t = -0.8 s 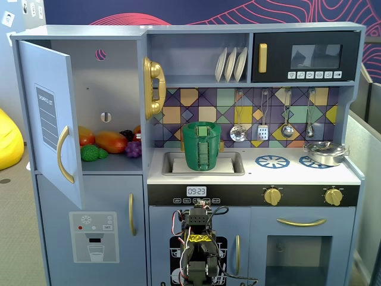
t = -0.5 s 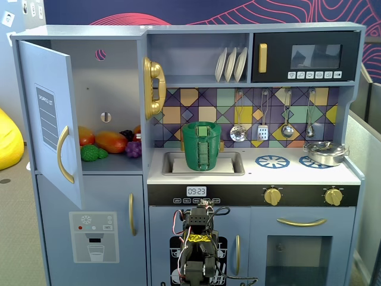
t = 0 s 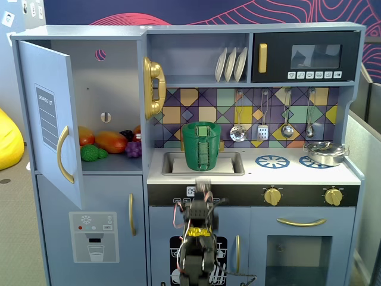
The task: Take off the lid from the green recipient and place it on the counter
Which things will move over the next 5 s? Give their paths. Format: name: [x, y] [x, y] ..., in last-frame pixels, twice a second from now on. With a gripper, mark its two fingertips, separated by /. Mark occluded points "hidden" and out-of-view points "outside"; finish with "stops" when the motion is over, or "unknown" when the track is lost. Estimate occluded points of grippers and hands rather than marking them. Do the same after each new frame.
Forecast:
green round lid: [202, 130] [202, 130] [202, 130] [202, 130] [208, 130] [237, 128] [261, 130] [266, 145] [272, 160] [273, 166] [273, 166]
black robot gripper: [198, 210]/[207, 210] [193, 172]/[208, 172] [189, 140]/[209, 140] [193, 133]/[211, 132] [203, 130]/[213, 130] [229, 129]/[239, 128] [250, 130]/[260, 129] [256, 145]/[266, 145] [261, 160]/[272, 162] [252, 156]/[268, 158] [218, 188]/[229, 190]

